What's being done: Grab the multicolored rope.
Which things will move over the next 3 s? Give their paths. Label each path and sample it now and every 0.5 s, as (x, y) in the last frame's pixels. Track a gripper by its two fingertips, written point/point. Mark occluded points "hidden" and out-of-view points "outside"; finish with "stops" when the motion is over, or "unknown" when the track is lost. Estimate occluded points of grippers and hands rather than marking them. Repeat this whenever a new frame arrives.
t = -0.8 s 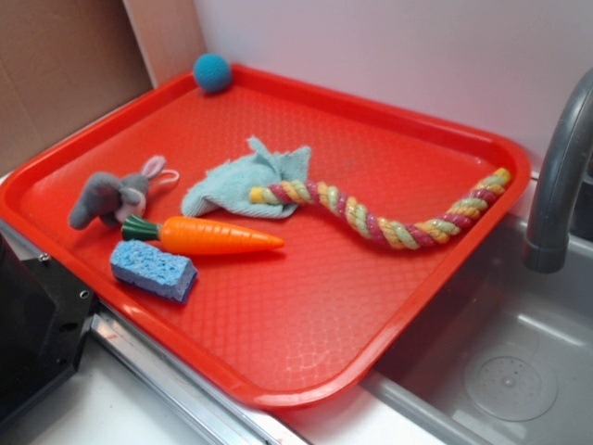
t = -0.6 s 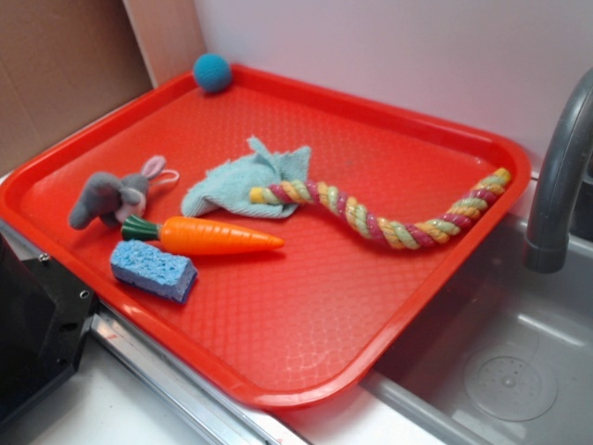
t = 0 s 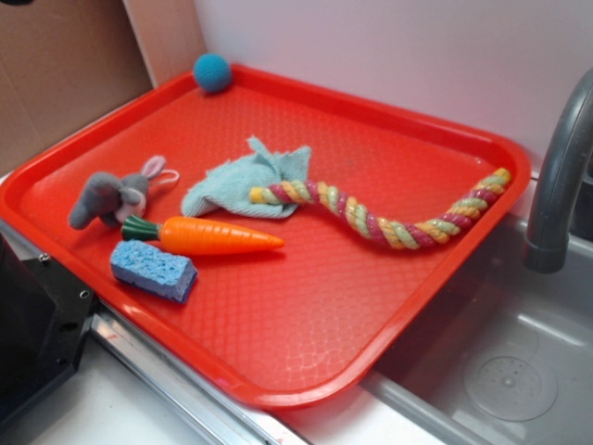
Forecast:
black robot gripper: outside (108, 51)/(153, 8) (242, 115)/(290, 48) (275, 185)/(332, 132) (286, 224)/(345, 179) (299, 224)/(342, 188) (307, 223)/(340, 194)

